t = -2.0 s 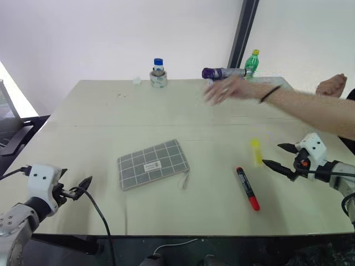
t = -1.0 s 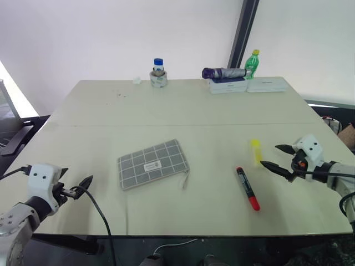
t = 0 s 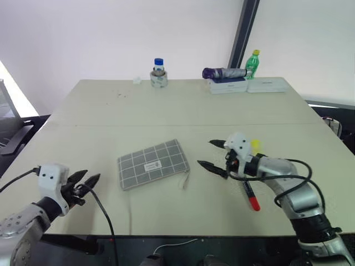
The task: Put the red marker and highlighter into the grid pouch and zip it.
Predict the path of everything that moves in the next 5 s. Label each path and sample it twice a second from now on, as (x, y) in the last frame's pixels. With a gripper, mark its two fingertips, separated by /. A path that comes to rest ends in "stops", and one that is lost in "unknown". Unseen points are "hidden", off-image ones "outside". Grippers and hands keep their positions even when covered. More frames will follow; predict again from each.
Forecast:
left gripper: (88, 170)/(100, 174) (95, 175)/(114, 177) (105, 178)/(123, 177) (111, 174)/(126, 181) (117, 167)/(126, 183) (123, 160)/(125, 186) (129, 160)/(129, 188) (132, 161)/(132, 188) (135, 161)/(135, 189) (137, 162)/(135, 191) (141, 174)/(138, 181)
right gripper: (197, 161)/(209, 142) (188, 158)/(198, 145) (181, 155)/(187, 151) (178, 155)/(184, 152) (177, 154)/(183, 152) (176, 154)/(182, 151) (178, 153)/(184, 149) (184, 151)/(188, 146) (187, 151)/(189, 145) (184, 151)/(187, 149) (184, 152)/(187, 150)

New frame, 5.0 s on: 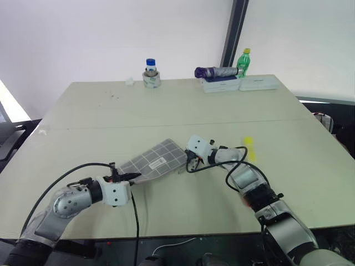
gray grid pouch: (154, 163) (158, 144) (161, 142) (165, 143) (169, 145) (186, 144) (189, 142) (185, 139) (187, 139) stops
yellow highlighter: (251, 150) hidden (251, 150) (251, 150) (251, 150) (251, 150) (251, 150) (254, 151) (255, 151) (236, 132) (226, 138)
left gripper: (141, 174)/(138, 181) (138, 153)/(140, 156) (142, 151)/(145, 154) (146, 153)/(149, 156) (150, 155)/(153, 158) (168, 151)/(170, 155) (170, 150)/(172, 153) (165, 149)/(168, 152) stops
right gripper: (184, 152)/(187, 150) (198, 137)/(207, 133) (192, 139)/(200, 132) (189, 139)/(196, 134) (187, 140)/(191, 137) (168, 160)/(170, 156) (168, 166)/(175, 149) (241, 145)/(256, 134) (245, 157)/(250, 144) (240, 141)/(246, 134) (229, 147)/(235, 139)

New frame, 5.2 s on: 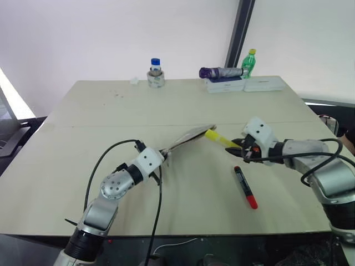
gray grid pouch: (189, 139) (192, 141) (197, 142) (201, 144) (198, 141) (200, 142) (202, 145) (204, 148) (206, 146) (208, 139) (210, 132)
yellow highlighter: (222, 141) (217, 142) (211, 144) (205, 146) (204, 139) (206, 139) (208, 142) (209, 144) (209, 141) hidden hidden
red and black marker: (246, 187) (246, 187) (246, 187) (246, 187) (246, 184) (244, 177) (233, 167) (221, 157) (210, 149) (211, 140) (212, 130)
left gripper: (166, 149)/(169, 152) (169, 150)/(172, 154) (172, 152)/(174, 155) (174, 154)/(177, 157) (173, 150)/(176, 154) (175, 150)/(178, 154) (179, 154)/(181, 158) (183, 157)/(184, 161) (188, 157)/(189, 161) (188, 150)/(191, 153) (188, 143)/(193, 145)
right gripper: (225, 149)/(231, 141) (226, 151)/(232, 139) (227, 154)/(235, 135) (229, 156)/(238, 132) (243, 181)/(251, 168) (245, 183)/(250, 177) (233, 171)/(236, 166) (221, 160)/(222, 155) (207, 153)/(208, 148) (202, 152)/(207, 143) (197, 152)/(205, 139)

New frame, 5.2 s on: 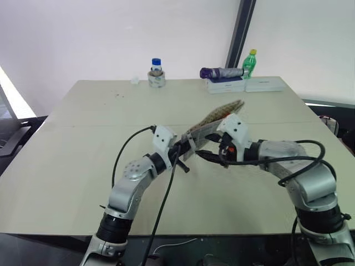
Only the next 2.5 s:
gray grid pouch: (211, 130) (210, 131) (205, 136) (198, 144) (191, 148) (181, 152)
red and black marker: (213, 126) hidden (204, 137) hidden hidden hidden
left gripper: (189, 140)/(194, 142) (187, 140)/(192, 142) (183, 142)/(187, 144) (175, 148)/(180, 150) (166, 147)/(171, 149) (154, 153)/(159, 166)
right gripper: (195, 152)/(204, 137) (190, 149)/(194, 142) (204, 138)/(207, 135) (234, 129)/(236, 127) (232, 139)/(242, 129) (236, 149)/(246, 137)

